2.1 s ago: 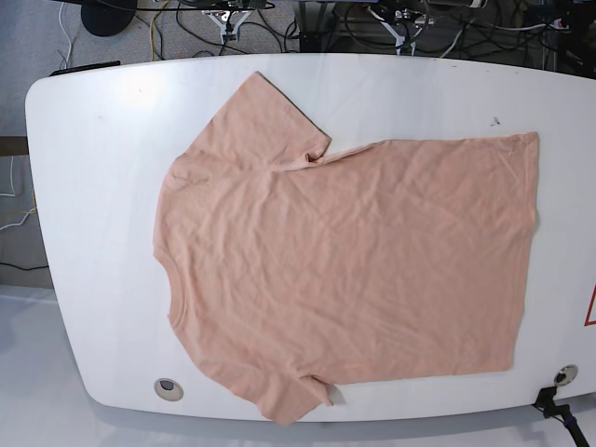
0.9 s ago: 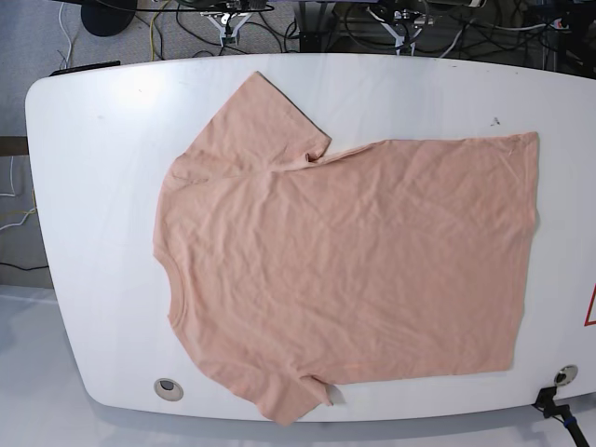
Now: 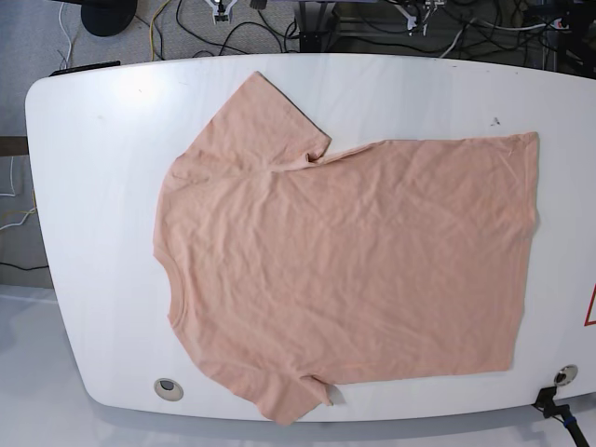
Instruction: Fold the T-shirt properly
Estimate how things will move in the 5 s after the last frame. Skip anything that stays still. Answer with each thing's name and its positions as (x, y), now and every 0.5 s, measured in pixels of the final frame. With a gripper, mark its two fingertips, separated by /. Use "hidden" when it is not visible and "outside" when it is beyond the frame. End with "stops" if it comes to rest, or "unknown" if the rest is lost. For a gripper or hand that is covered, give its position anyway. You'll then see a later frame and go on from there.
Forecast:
robot's left gripper: (406, 2)/(405, 2) (403, 1)/(403, 1) outside outside (422, 1)/(422, 1) (440, 4)/(440, 3) (473, 42)/(473, 42) (490, 101)/(490, 101) (512, 118)/(486, 113) (513, 120)/(489, 115) (515, 124)/(491, 120)
robot's right gripper: outside outside outside outside outside outside (177, 44)/(176, 44) (146, 123)/(145, 123) (156, 138)/(135, 141) (143, 131)/(122, 130) (140, 125)/(121, 121)

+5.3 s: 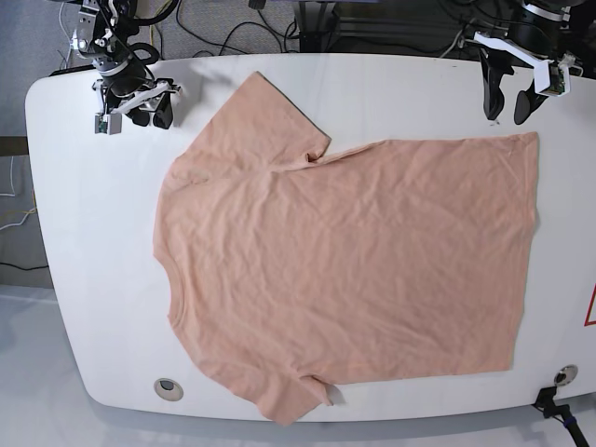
peach T-shirt: (339, 257) (339, 257) (339, 257) (339, 257) (339, 257) (339, 257) (339, 257) (339, 257) (339, 257) (334, 246) (325, 226)
robot's left gripper: (517, 125)/(493, 121) (518, 129)/(494, 125) (520, 126)/(496, 122) (545, 140)/(525, 141) outside/(589, 132) (583, 118)/(576, 128) (562, 139)/(555, 147) (535, 148)/(530, 152) (525, 154)/(518, 158) (522, 154)/(522, 154) (527, 141)/(526, 142)
robot's right gripper: (164, 132)/(146, 128) (204, 134)/(187, 131) (235, 130)/(218, 128) (245, 116)/(244, 116) (243, 123)/(243, 123) (242, 124)/(241, 124) (242, 124)/(241, 124) (242, 122)/(241, 122) (242, 121)/(241, 121) (242, 121)/(241, 121) (202, 110)/(202, 110)

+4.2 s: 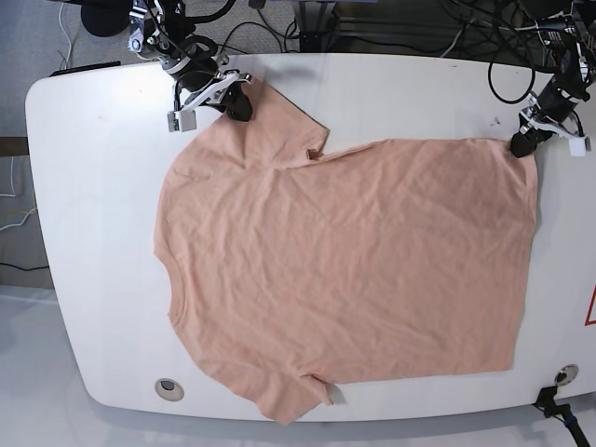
peach T-shirt: (339, 257) (330, 238) (325, 218) (334, 196) (342, 179) (342, 179) (342, 179) (342, 179) (342, 179) (340, 180) (333, 186)
robot's left gripper: (522, 154)/(520, 156) (523, 156)/(523, 156) (527, 126)/(527, 126) (539, 92)/(538, 92) (538, 120)/(538, 120) (534, 137)/(533, 137) stops
robot's right gripper: (242, 121)/(241, 121) (240, 121)/(240, 121) (179, 100)/(179, 100) (146, 80)/(146, 80) (151, 149)/(151, 149) (159, 163)/(158, 163) (156, 177)/(154, 177) (149, 222)/(128, 217) (146, 219)/(128, 211) (171, 219)/(153, 213) (164, 216)/(163, 216)

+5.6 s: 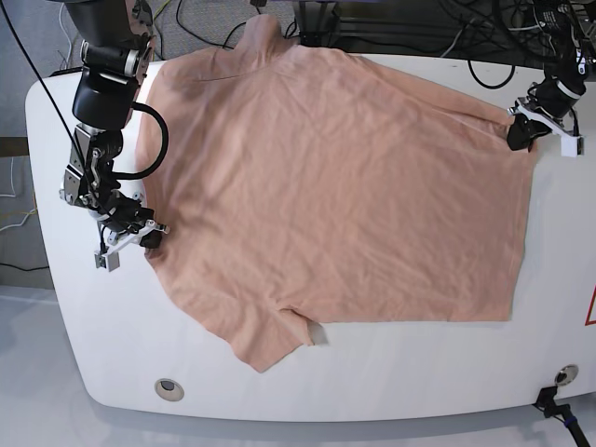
robot's left gripper: (517, 156)/(516, 156) (513, 172)/(513, 172) (512, 160)/(511, 160) stops
robot's right gripper: (153, 250)/(151, 250) (163, 270)/(162, 269) (156, 265)/(151, 264) (157, 270)/(132, 268) (190, 229)/(164, 232) (162, 145)/(139, 144) (164, 93)/(141, 91) (162, 86)/(140, 83) (185, 84)/(163, 83) (194, 74)/(175, 73) (186, 68)/(185, 68)

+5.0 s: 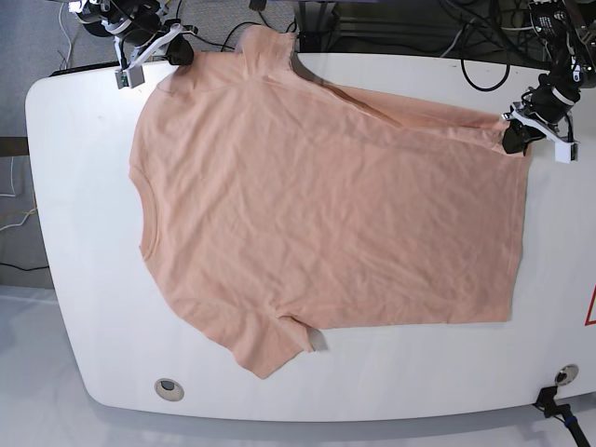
peach T-shirt: (317, 201) (317, 202) (316, 218) (317, 237) (317, 243) stops
robot's left gripper: (513, 157)/(512, 157) (513, 160)/(512, 160) (521, 211)/(520, 211) (521, 221)/(520, 221) (517, 222)/(516, 222) (529, 232)/(505, 237) (530, 215)/(504, 215) (529, 214)/(503, 214) stops
robot's right gripper: (186, 68)/(185, 68) (193, 95)/(193, 95) (178, 160)/(177, 160) (164, 207)/(163, 207) (166, 222)/(166, 222) (173, 228)/(152, 222) (185, 162)/(162, 158) (189, 149)/(169, 142) (201, 156)/(182, 148) (197, 159)/(192, 157) (194, 215)/(193, 215)

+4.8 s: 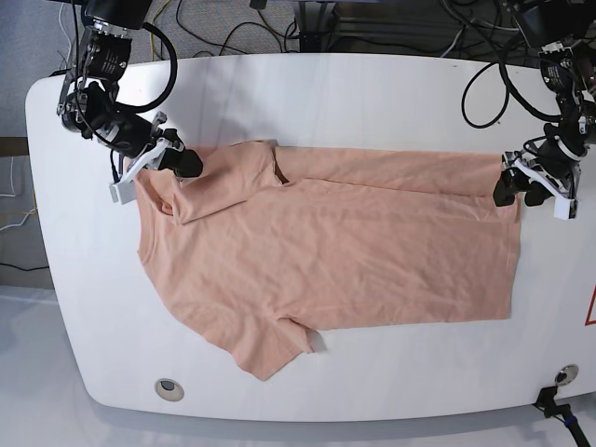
robot's left gripper: (528, 210)/(502, 210) (528, 210)/(501, 209) (528, 210)/(502, 209) (528, 210)/(501, 209) (531, 216)/(504, 215) (530, 213)/(503, 210) (535, 206)/(506, 202) (535, 205)/(506, 201) (543, 207)/(510, 202) (526, 187)/(493, 182) (524, 180)/(493, 176)
robot's right gripper: (196, 183)/(195, 183) (207, 251)/(206, 251) (229, 285)/(225, 280) (189, 274)/(176, 264) (141, 221)/(122, 215) (124, 171)/(100, 168) (140, 172)/(112, 173) (143, 168)/(120, 169) (142, 169)/(140, 169) stops

